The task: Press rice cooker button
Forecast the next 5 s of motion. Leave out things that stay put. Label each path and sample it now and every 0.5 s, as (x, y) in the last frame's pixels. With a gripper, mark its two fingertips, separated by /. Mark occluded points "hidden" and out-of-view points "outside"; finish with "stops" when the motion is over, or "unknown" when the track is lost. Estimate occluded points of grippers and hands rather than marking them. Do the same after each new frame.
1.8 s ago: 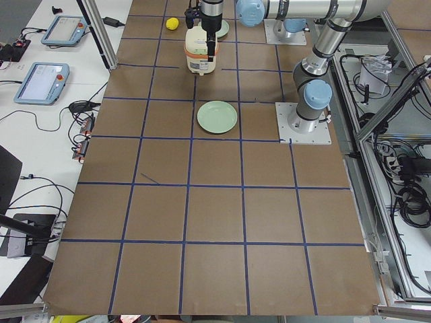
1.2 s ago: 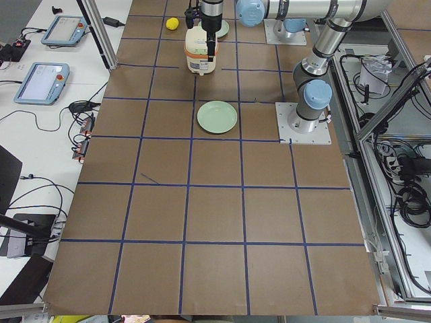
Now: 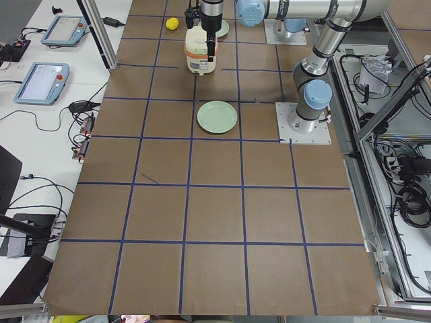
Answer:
robot's right gripper: outside (202, 5)/(202, 5) (199, 14)/(199, 14) (195, 22)/(195, 22) (195, 24)/(195, 24) stops

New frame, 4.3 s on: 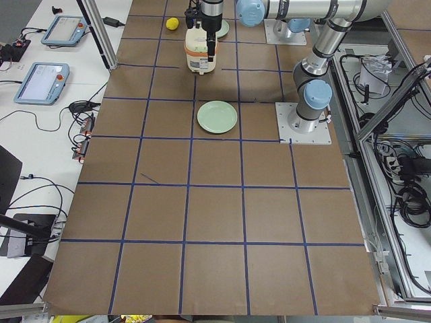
robot's right gripper: (196, 27)/(196, 27) (197, 27)/(196, 26) (197, 24)/(196, 22) (199, 9)/(199, 2) outside outside outside outside outside outside outside

